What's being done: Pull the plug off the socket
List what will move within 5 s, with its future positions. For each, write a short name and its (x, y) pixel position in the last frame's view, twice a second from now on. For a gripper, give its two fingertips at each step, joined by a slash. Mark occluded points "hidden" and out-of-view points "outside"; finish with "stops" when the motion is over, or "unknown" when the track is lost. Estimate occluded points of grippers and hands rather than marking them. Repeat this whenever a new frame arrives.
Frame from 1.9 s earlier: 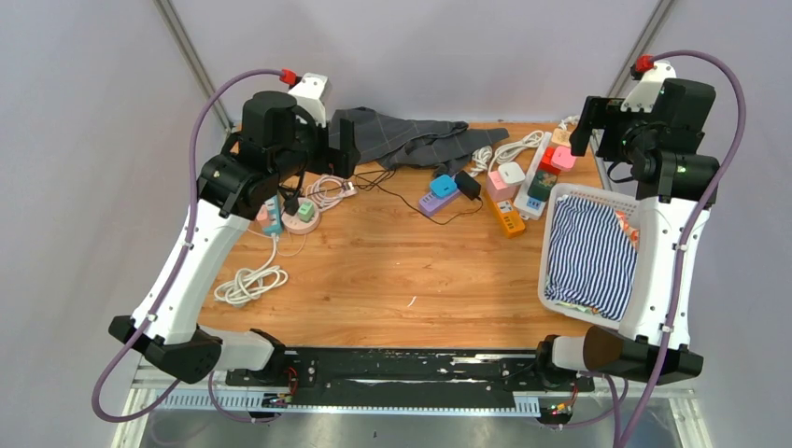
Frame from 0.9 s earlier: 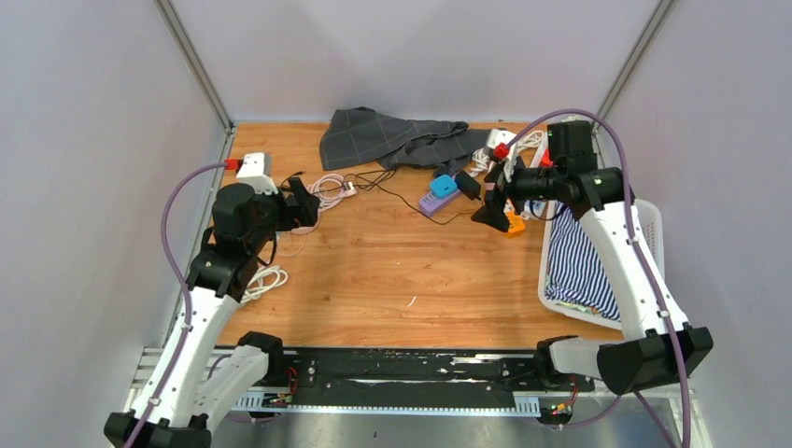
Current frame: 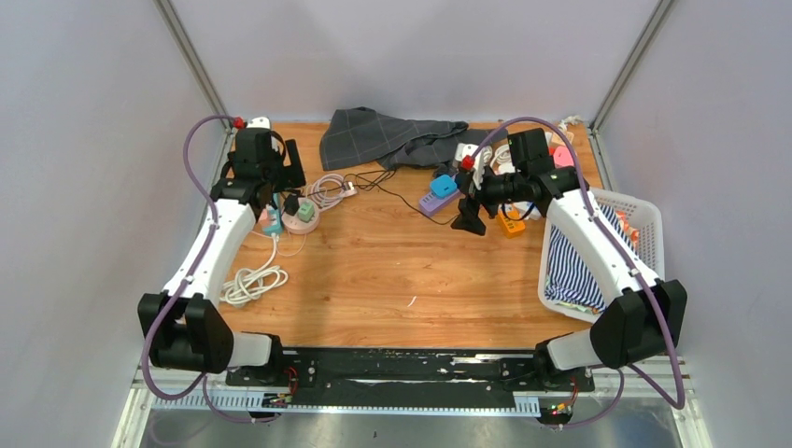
robot's left gripper: (259, 182)/(296, 174) (237, 209)/(270, 195) (248, 213)/(278, 198) (252, 217)/(280, 204) (256, 213)/(277, 203) stops
robot's right gripper: (450, 225)/(459, 192) (449, 227)/(459, 195) (450, 228)/(460, 196) (451, 229)/(462, 198) (452, 229)/(462, 198) (452, 229)/(462, 198) (452, 231)/(462, 199) (452, 231)/(463, 200) (453, 233)/(464, 202) (457, 236)/(469, 205) (461, 236)/(474, 205)

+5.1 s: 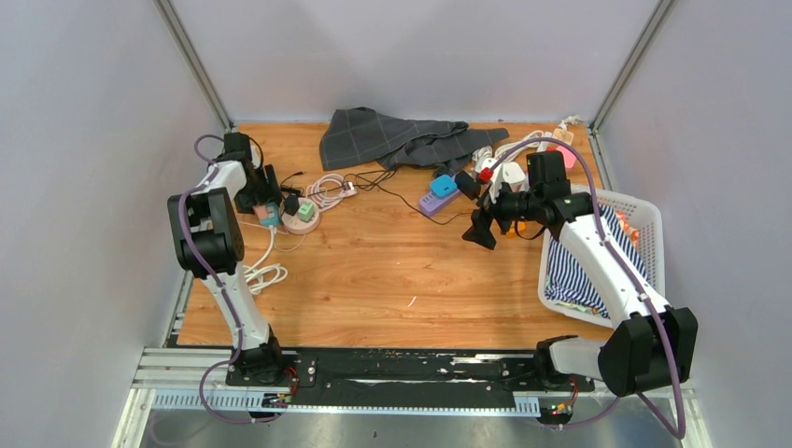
teal power strip: (267, 202) (267, 201) (262, 198) (252, 188) (243, 170) (235, 153) (230, 119) (271, 92) (344, 109) (401, 163) (429, 233)
pink plug: (261, 212) (261, 211) (256, 208) (245, 199) hidden hidden hidden hidden hidden hidden hidden
coiled white power cord: (256, 280) (256, 280) (256, 280) (256, 279) (262, 258) (267, 237) (270, 221) (299, 197) (337, 207) (369, 234) (372, 257)
robot's left gripper: (255, 213)/(279, 205) (258, 212)/(277, 206) (259, 210)/(274, 205) (241, 196)/(258, 191) (228, 180)/(246, 175) (224, 166)/(243, 159) (222, 135)/(243, 129) (261, 107)/(281, 106) (339, 117)/(357, 123) (384, 157)/(397, 170) (424, 238)/(429, 254)

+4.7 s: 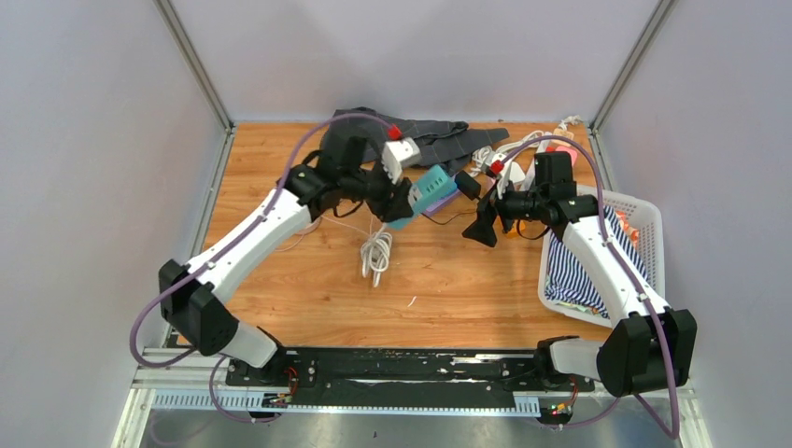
teal power strip: (421, 197) (437, 266) stops
robot's left gripper: (404, 199)/(413, 213) (426, 261)/(431, 275) (416, 239)/(430, 270) (409, 198)/(431, 229) (369, 207)/(398, 226) (339, 228)/(371, 244) (329, 233)/(363, 245) (327, 235)/(361, 239) (332, 251)/(362, 251) (351, 246)/(377, 265) (388, 254)/(409, 283)
robot's right gripper: (463, 232)/(477, 205) (470, 234)/(486, 208) (477, 239)/(494, 215) (478, 252)/(486, 220) (460, 264)/(449, 230) (443, 263)/(434, 244) (435, 270)/(425, 254) (426, 267)/(416, 251) (421, 271)/(411, 255) (426, 264)/(415, 244) (445, 268)/(431, 246)

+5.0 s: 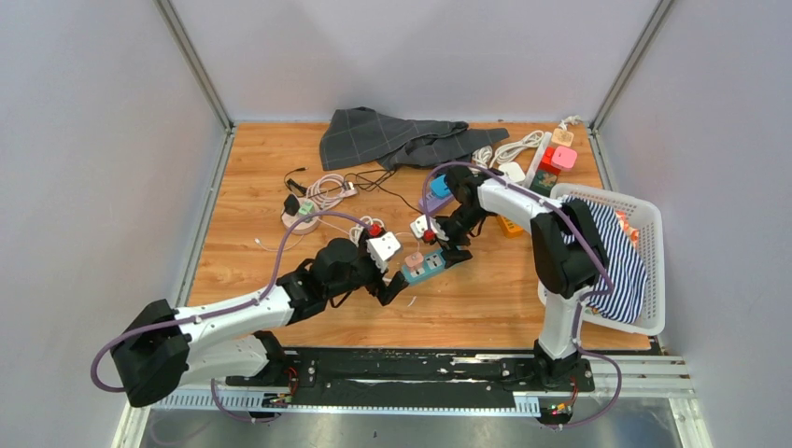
teal power strip: (432, 265) (432, 265) (432, 265) (432, 265) (432, 265) (432, 265) (432, 265) (436, 272) (438, 280) (436, 287) (432, 289)
pink plug: (413, 260) (413, 260) (413, 260) (413, 260) (413, 260) hidden hidden hidden (420, 270) (417, 276) (413, 279)
robot's left gripper: (388, 253)/(409, 282) (390, 249)/(410, 278) (403, 251)/(419, 277) (402, 244)/(420, 268) (404, 250)/(420, 272) (409, 252)/(420, 268) (416, 255)/(421, 262) (420, 265)/(425, 273) (423, 271)/(428, 278) (416, 277)/(421, 284) (413, 280)/(417, 287)
robot's right gripper: (445, 267)/(431, 245) (443, 266)/(431, 243) (441, 264)/(432, 241) (442, 263)/(434, 240) (443, 264)/(435, 241) (444, 265)/(437, 243) (445, 267)/(438, 245) (450, 275)/(440, 255) (456, 284)/(448, 268) (449, 292)/(442, 277) (445, 293)/(439, 278)

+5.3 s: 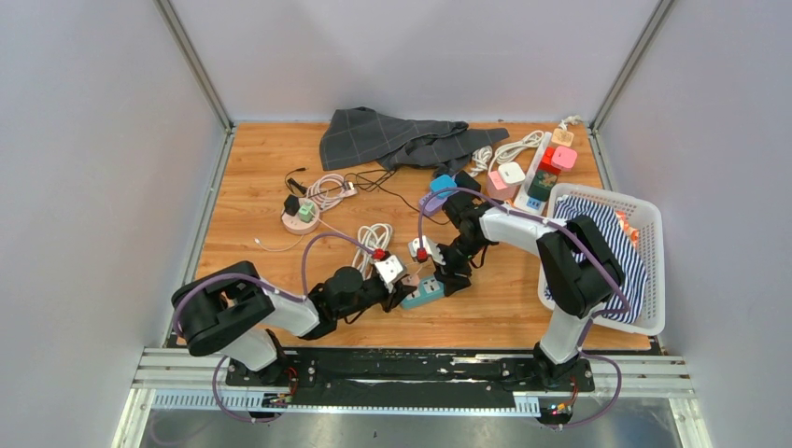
teal power strip: (429, 291) (430, 293) (433, 297) (435, 302) (436, 304) (437, 306) stops
pink plug: (411, 281) (412, 282) (415, 287) (418, 292) (419, 294) (421, 296) (422, 296) (423, 296) (423, 296) (422, 298) (415, 300)
coiled white power cord: (370, 252) (372, 254) (372, 257) (371, 261) (371, 263) stops
robot's left gripper: (412, 280)/(417, 288) (415, 282)/(419, 290) (415, 290)/(420, 299) (421, 291)/(427, 298) (421, 296)/(427, 304) (421, 297)/(427, 304) (423, 297)/(429, 305) (422, 296)/(429, 303) (422, 298)/(429, 304) (421, 299)/(428, 306) (415, 301)/(422, 307)

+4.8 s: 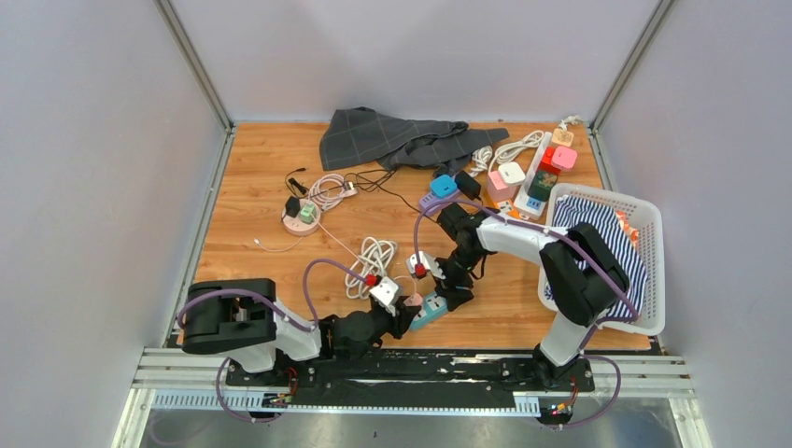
robot's left gripper: (414, 302)/(422, 307) (416, 302)/(423, 308) (410, 305)/(416, 312) (412, 302)/(420, 308) (404, 305)/(412, 310) (410, 304)/(416, 311) (412, 301)/(419, 308) (405, 306)/(412, 313) (406, 303)/(413, 311) (404, 304)/(410, 311) (392, 301)/(398, 308)

